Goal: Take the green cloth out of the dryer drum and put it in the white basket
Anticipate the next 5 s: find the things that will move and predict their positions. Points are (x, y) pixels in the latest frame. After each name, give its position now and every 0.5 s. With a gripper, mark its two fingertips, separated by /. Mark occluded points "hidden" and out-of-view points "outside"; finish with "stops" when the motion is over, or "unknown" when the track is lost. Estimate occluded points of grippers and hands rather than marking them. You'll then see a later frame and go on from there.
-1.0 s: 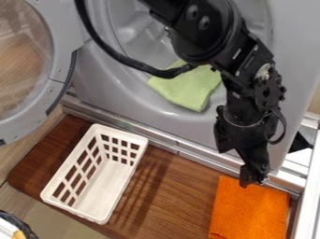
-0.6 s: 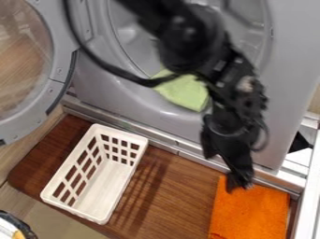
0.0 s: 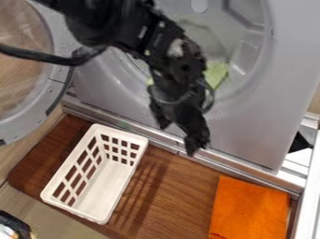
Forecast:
green cloth: (188, 83) (188, 83) (188, 83) (184, 79) (180, 83) (172, 90) (153, 94) (123, 128) (119, 159) (118, 169) (117, 179)
white plastic basket: (95, 173) (95, 173) (95, 173) (95, 173) (95, 173) (95, 173) (95, 173) (95, 173) (95, 173) (99, 174) (102, 175)
black robot gripper: (163, 127)/(190, 154) (162, 90)/(190, 109) (174, 71)/(201, 88) (186, 77)/(198, 84) (184, 83)/(190, 86) (170, 85)/(176, 88) (149, 86)/(155, 89) (117, 117)/(123, 121) (114, 149)/(121, 153) (110, 158)/(123, 163) (106, 167)/(126, 173)

